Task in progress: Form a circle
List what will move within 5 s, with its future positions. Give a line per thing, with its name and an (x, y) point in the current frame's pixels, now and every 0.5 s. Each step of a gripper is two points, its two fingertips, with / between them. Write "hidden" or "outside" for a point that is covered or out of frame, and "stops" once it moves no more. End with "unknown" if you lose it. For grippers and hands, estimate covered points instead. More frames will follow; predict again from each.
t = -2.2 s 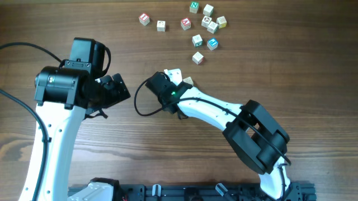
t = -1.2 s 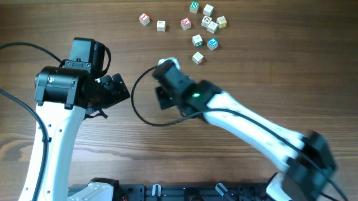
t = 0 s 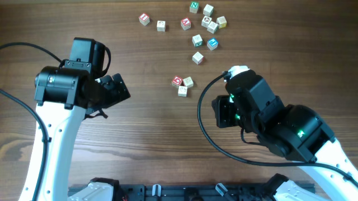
robot's right gripper: (218, 100)/(227, 99) (213, 111)/(243, 112) (230, 116)/(261, 118) (233, 112)/(264, 117) (266, 98)/(298, 89) (199, 70)/(218, 66) (187, 80)/(187, 80) (193, 89)/(193, 89) (193, 90)/(193, 90) (191, 90)/(192, 90) (190, 90)/(190, 90)

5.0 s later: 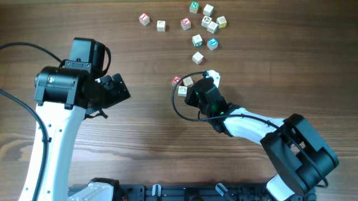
robot's right gripper: (190, 90)/(190, 90) (189, 90)/(189, 90) (189, 90)/(189, 90) (188, 90)/(188, 90) (188, 89)/(188, 89) (188, 89)/(188, 89) (188, 89)/(188, 89) (197, 93)/(197, 93) (254, 79)/(284, 82) (296, 96)/(327, 108) (276, 99)/(302, 107)

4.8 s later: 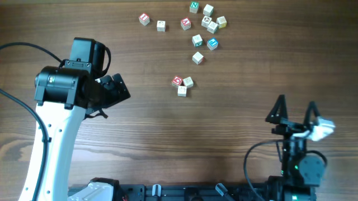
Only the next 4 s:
robot's left gripper: (91, 108)/(122, 93) (91, 108)/(122, 93) (91, 108)/(122, 93) (96, 84)/(125, 70) (101, 110)/(125, 103) (104, 108)/(128, 105) (92, 110)/(117, 104) (92, 110)/(117, 103) (94, 108)/(123, 106)
robot's right gripper: (282, 96)/(309, 104) (269, 101)/(298, 105) stops

